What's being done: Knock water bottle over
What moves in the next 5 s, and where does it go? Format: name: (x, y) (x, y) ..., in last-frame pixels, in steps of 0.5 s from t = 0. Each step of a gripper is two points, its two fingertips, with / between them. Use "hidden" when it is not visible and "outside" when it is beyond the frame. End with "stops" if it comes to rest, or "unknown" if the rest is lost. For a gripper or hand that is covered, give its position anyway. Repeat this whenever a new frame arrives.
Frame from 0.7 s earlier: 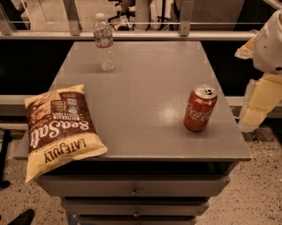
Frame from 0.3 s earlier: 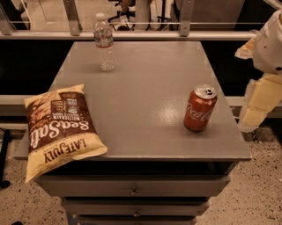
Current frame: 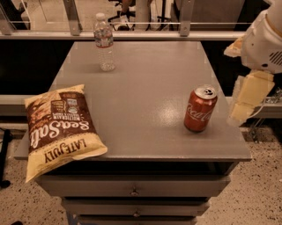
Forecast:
clear plastic water bottle: (104, 43) (104, 43) (104, 43) (104, 43) (104, 43) (104, 43) (104, 43) (104, 43) (104, 43) (104, 43) (110, 42)
robot gripper with yellow fingers: (234, 123)/(226, 53) (195, 96)/(191, 38) (173, 83)/(174, 30) (160, 77)/(167, 26) (146, 70)/(159, 22) (128, 62)/(141, 23) (111, 54)/(123, 24) (95, 48)/(108, 25) (92, 47)/(103, 26) (93, 44)/(101, 30) (101, 42)/(106, 32)

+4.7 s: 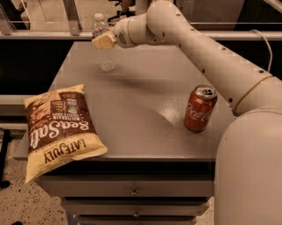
clear plastic water bottle: (103, 44) (114, 41) (124, 38) (135, 40) (143, 51) (146, 60) (145, 67) (143, 73) (141, 77) stops
robot gripper with yellow fingers: (94, 43)/(100, 33) (105, 41)/(109, 32) (116, 39)/(119, 30) (128, 43)/(130, 33) (137, 55)/(137, 45) (142, 66)/(140, 54) (141, 74)/(139, 62) (140, 82)/(137, 69) (139, 87)/(136, 74) (146, 94)/(131, 64) (148, 96)/(129, 61)

